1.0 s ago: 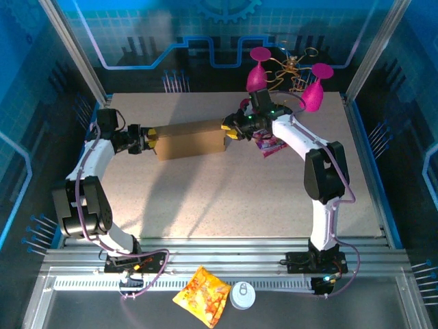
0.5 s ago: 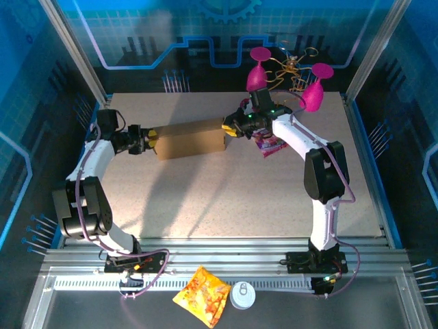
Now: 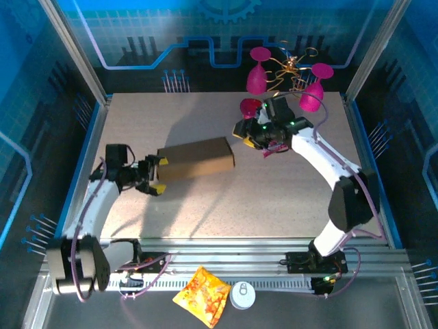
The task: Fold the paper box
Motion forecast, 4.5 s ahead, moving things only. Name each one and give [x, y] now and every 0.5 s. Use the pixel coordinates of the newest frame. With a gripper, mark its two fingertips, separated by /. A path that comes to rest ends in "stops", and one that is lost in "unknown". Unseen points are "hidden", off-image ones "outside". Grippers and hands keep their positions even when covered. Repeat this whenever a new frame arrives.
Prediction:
brown cardboard box: [196, 159] [197, 168] [198, 171] [201, 169] [203, 167] stops
robot's left gripper: [165, 185]/[167, 164] [153, 185]/[157, 167] [154, 187]/[162, 172] [163, 188]/[169, 177] [167, 185]/[172, 175] [159, 176]/[171, 156] [111, 180]/[127, 158] [116, 185]/[139, 174] [121, 164]/[143, 155] [136, 156]/[159, 153]
robot's right gripper: [234, 134]/[244, 141] [236, 150]/[247, 157] [230, 164]/[242, 170] [227, 169]/[237, 173] [229, 167]/[239, 171] [242, 149]/[258, 155] [289, 153]/[315, 159] [285, 167]/[309, 162] [288, 158]/[311, 157] [287, 153]/[311, 151]

